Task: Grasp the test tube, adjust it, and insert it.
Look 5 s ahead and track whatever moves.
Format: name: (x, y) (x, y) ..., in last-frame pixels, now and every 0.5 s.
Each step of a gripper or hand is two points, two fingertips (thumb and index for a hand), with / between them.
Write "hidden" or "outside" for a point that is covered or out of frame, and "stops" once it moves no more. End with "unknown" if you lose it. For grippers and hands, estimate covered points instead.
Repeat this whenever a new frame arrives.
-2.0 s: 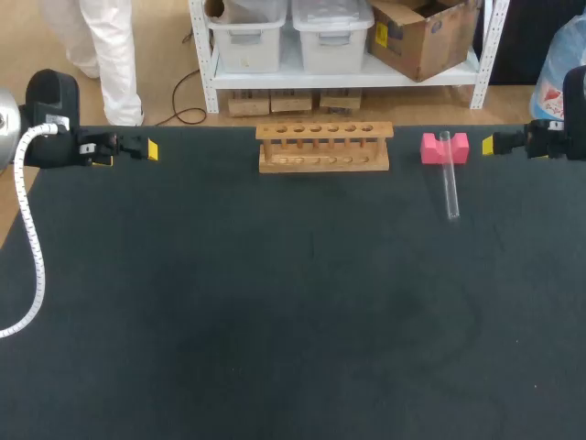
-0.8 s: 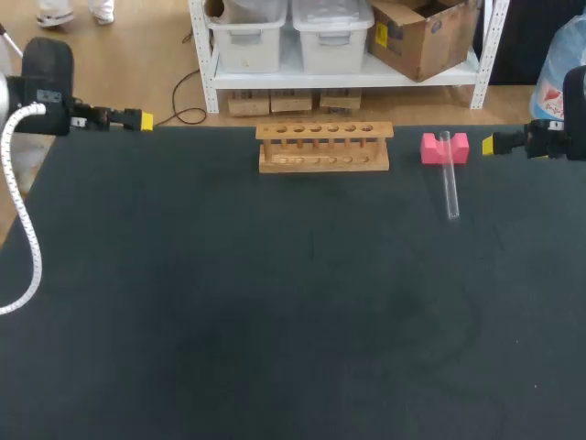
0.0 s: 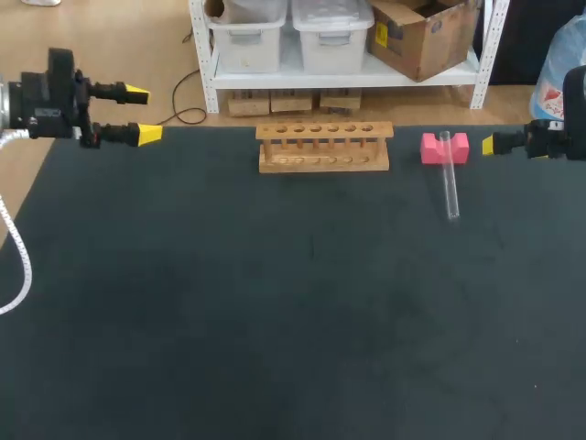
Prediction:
left gripper: (161, 133)/(149, 97) (191, 137)/(187, 105) (203, 133)/(197, 104) stops
right gripper: (483, 147)/(529, 153) (483, 147)/(529, 153) (483, 146)/(529, 153) (477, 140)/(525, 143) (461, 121)/(513, 114) (454, 134)/(506, 126) (448, 136)/(500, 130) (440, 147)/(492, 142) (432, 160)/(484, 155) (426, 167)/(477, 163) (423, 173)/(471, 169)

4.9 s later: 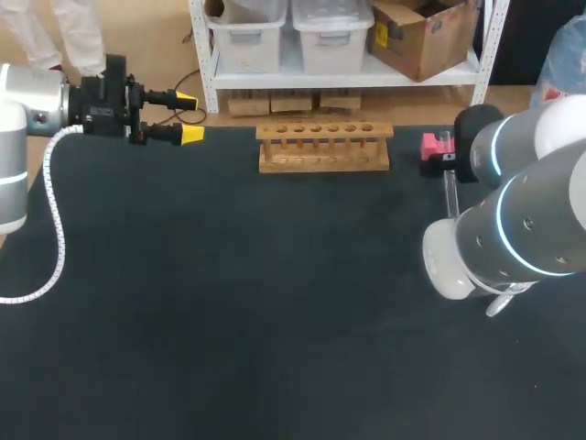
clear glass test tube: (450, 176) (450, 176) (450, 176) (450, 176) (452, 173) (454, 165) (440, 147) (416, 140) (391, 141) (367, 142) (357, 144)
right gripper: (421, 172)/(472, 169) (429, 174)/(467, 172) (436, 177)/(461, 175) (444, 179)/(456, 178) (446, 175)/(459, 174) (447, 166)/(460, 165) (433, 150)/(446, 149) (409, 143)/(422, 142) (385, 144)/(398, 143) (360, 145)/(373, 144) (351, 147)/(363, 146)

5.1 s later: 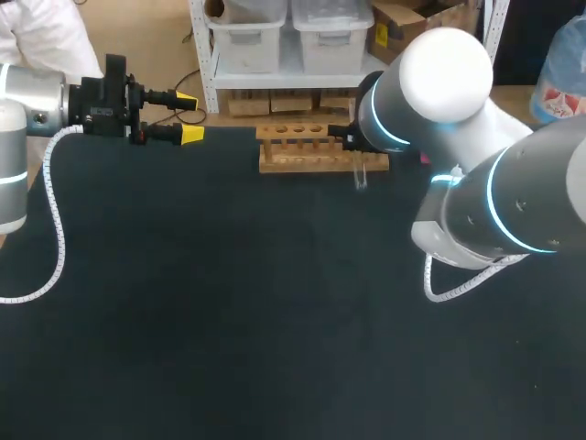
clear glass test tube: (357, 145) (357, 147) (357, 144) (359, 143) (363, 131) (375, 123) (383, 118) (388, 116) (392, 110) stops
right gripper: (351, 148)/(363, 147) (352, 150)/(364, 149) (352, 150)/(364, 149) (353, 151)/(366, 151) (356, 141)/(371, 142) (367, 133)/(382, 134) (376, 126)/(390, 126) (381, 123)/(395, 123) (385, 116)/(398, 116) stops

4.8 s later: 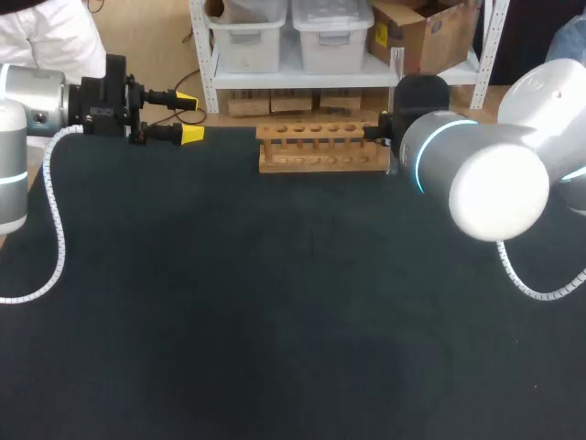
clear glass test tube: (395, 111) (394, 112) (393, 112) (393, 112) (393, 113) (392, 113) (392, 113) (383, 117) (373, 124) (362, 135) (357, 139)
right gripper: (385, 115)/(401, 116) (385, 115)/(400, 116) (385, 115)/(400, 116) (385, 115)/(400, 116) (384, 115)/(400, 116) (384, 115)/(400, 116) (384, 115)/(399, 115) (375, 120)/(391, 120) (366, 127)/(381, 126) (355, 137)/(370, 136) (350, 142)/(364, 140)
human hand: outside outside outside outside (390, 64)/(387, 74) (355, 51)/(352, 50) (320, 38)/(317, 26) (193, 19)/(186, 15) (91, 4)/(81, 6) (16, 11)/(16, 25) outside

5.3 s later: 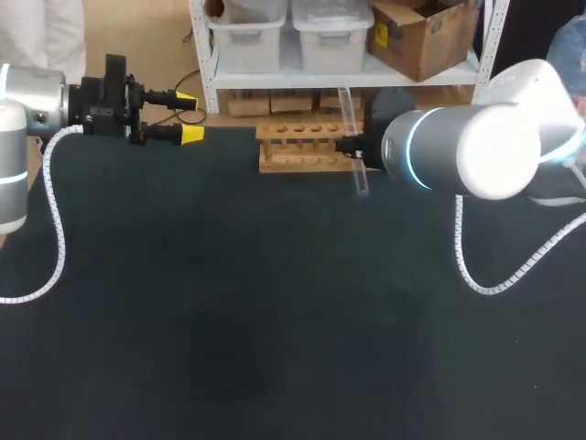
clear glass test tube: (353, 142) (355, 144) (357, 145) (355, 148) (356, 150) (358, 148) (363, 132) (369, 121) (377, 117) (384, 116) (385, 117)
right gripper: (347, 145)/(361, 143) (349, 147)/(363, 145) (351, 148)/(364, 147) (349, 151)/(363, 150) (350, 153)/(363, 152) (352, 151)/(365, 150) (357, 136)/(371, 135) (363, 126)/(376, 125) (370, 122)/(385, 121) (375, 119)/(391, 120) (376, 118)/(392, 119)

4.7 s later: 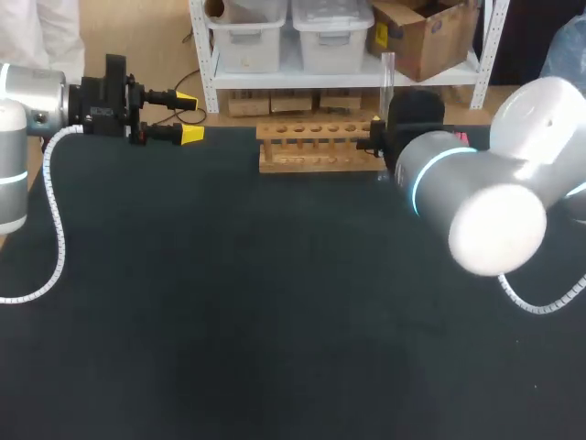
clear glass test tube: (385, 116) (384, 117) (384, 112) (385, 104) (379, 91) (368, 74) (358, 71) (354, 77) (355, 78) stops
right gripper: (376, 118)/(393, 119) (376, 118)/(392, 119) (376, 113)/(392, 114) (376, 104)/(393, 106) (370, 90)/(386, 91) (359, 71)/(376, 71) (349, 67)/(367, 67) (346, 71)/(363, 71) (346, 74)/(363, 74) stops

